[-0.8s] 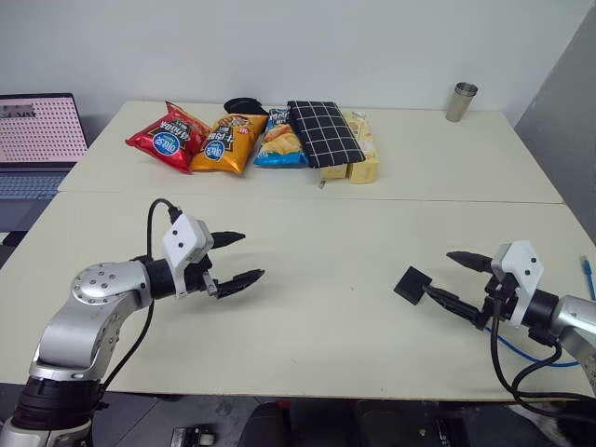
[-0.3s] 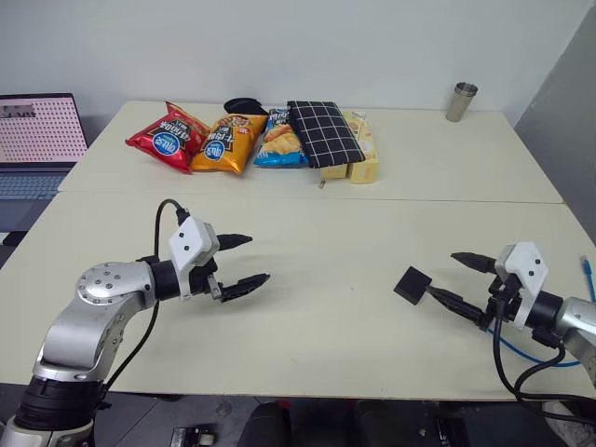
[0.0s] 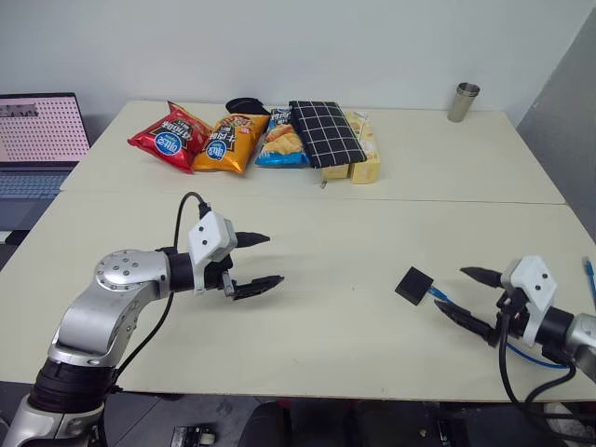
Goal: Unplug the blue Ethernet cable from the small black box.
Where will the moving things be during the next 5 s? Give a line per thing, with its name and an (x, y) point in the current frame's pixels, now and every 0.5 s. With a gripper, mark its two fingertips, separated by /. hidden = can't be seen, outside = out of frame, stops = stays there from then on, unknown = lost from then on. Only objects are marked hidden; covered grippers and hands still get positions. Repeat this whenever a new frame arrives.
small black box: (413, 285) (413, 285) (413, 285) (402, 276) (353, 257) (325, 249) (322, 251) (318, 255) (316, 269) (315, 275) (315, 276)
blue Ethernet cable: (533, 330) (533, 330) (533, 330) (525, 317) (483, 279) (459, 263) (456, 263) (454, 265) (453, 276) (453, 282) (453, 284)
left gripper: (270, 238)/(284, 277) (291, 260)/(296, 303) (311, 281)/(307, 328) (310, 271)/(312, 314) (313, 255)/(323, 285) (318, 249)/(330, 269) (324, 247)/(328, 260) (323, 251)/(324, 260) (322, 264)/(321, 275) (321, 271)/(320, 283) (320, 272)/(319, 284)
right gripper: (460, 269)/(434, 301) (454, 276)/(431, 302) (447, 284)/(429, 303) (428, 277)/(422, 284) (377, 248)/(375, 254) (347, 233)/(347, 242) (342, 234)/(342, 246) (346, 235)/(343, 260) (344, 248)/(340, 273) (339, 256)/(335, 277) (336, 264)/(333, 275)

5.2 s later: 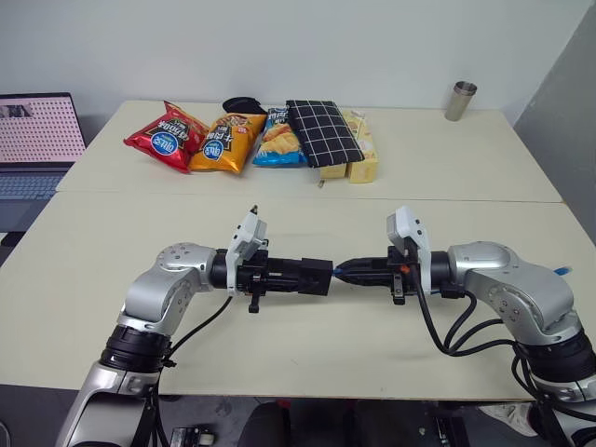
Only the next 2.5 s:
small black box: (315, 277) (316, 284) (300, 264) (284, 244) (237, 211) (232, 219)
blue Ethernet cable: (453, 285) (456, 291) (477, 282) (497, 273) (518, 283) (518, 283)
left gripper: (320, 272)/(319, 284) (322, 279)/(320, 291) (306, 259)/(306, 270) (290, 238)/(292, 249) (237, 207)/(246, 213) (226, 216)/(248, 227)
right gripper: (335, 268)/(333, 275) (343, 277)/(341, 284) (371, 248)/(368, 253) (399, 219)/(396, 223) (346, 210)/(332, 242) (339, 215)/(327, 249)

